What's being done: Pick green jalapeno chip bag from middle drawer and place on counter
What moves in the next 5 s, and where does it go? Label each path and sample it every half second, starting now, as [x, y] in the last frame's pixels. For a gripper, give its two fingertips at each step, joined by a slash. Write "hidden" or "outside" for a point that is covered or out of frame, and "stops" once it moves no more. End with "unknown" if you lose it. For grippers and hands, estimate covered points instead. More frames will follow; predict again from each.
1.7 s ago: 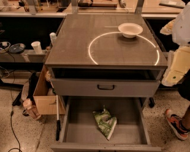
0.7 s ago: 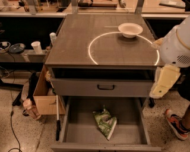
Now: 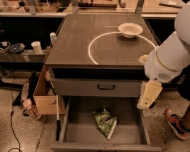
robot gripper: [139, 60]/[141, 107] [133, 66]/[135, 112] [128, 72]/[129, 117] [123, 75]/[124, 119] [120, 75]/[121, 117] [117, 82]/[122, 122] [114, 90]/[122, 128] [113, 96]/[121, 134] [111, 100]/[117, 136] [109, 103]/[112, 137] [108, 106]/[109, 138]

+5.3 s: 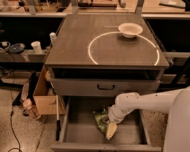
green jalapeno chip bag: [105, 123] [105, 123] [105, 123] [105, 123] [105, 123] [105, 127] [105, 126] [105, 126] [106, 126] [108, 125] [111, 124]
robot gripper: [108, 108]/[108, 138] [107, 108]/[107, 138] [106, 109]/[106, 139] [105, 110]/[105, 138] [105, 113]/[104, 135] [104, 118]/[105, 131] [103, 119]/[104, 128] [103, 120]/[104, 128] [104, 119]/[105, 127] [106, 118]/[107, 126] [109, 117]/[110, 126]

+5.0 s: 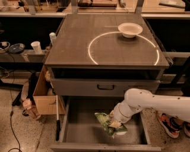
green jalapeno chip bag: [111, 124] [114, 122] [118, 118] [118, 113] [118, 107] [119, 100] [124, 87] [129, 76] [129, 70] [125, 66] [116, 61]
robot gripper: [109, 117]/[110, 126] [113, 115]/[114, 125] [116, 112]/[117, 123] [117, 107]/[116, 118] [117, 102]/[116, 113] [119, 94]/[118, 106] [124, 81]/[123, 93] [130, 69]/[128, 82] [130, 63]/[128, 76] [126, 59]/[124, 72] [118, 55]/[117, 68]

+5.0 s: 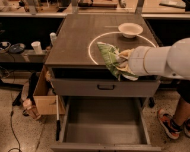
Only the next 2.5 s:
green jalapeno chip bag: [116, 61] [113, 56] [108, 50] [108, 50] [108, 50] [110, 52]
robot gripper: [118, 55]/[117, 68] [115, 49]/[113, 61] [109, 43]/[108, 54] [109, 43]/[108, 54] [109, 43]/[108, 54] [113, 15]/[110, 54]

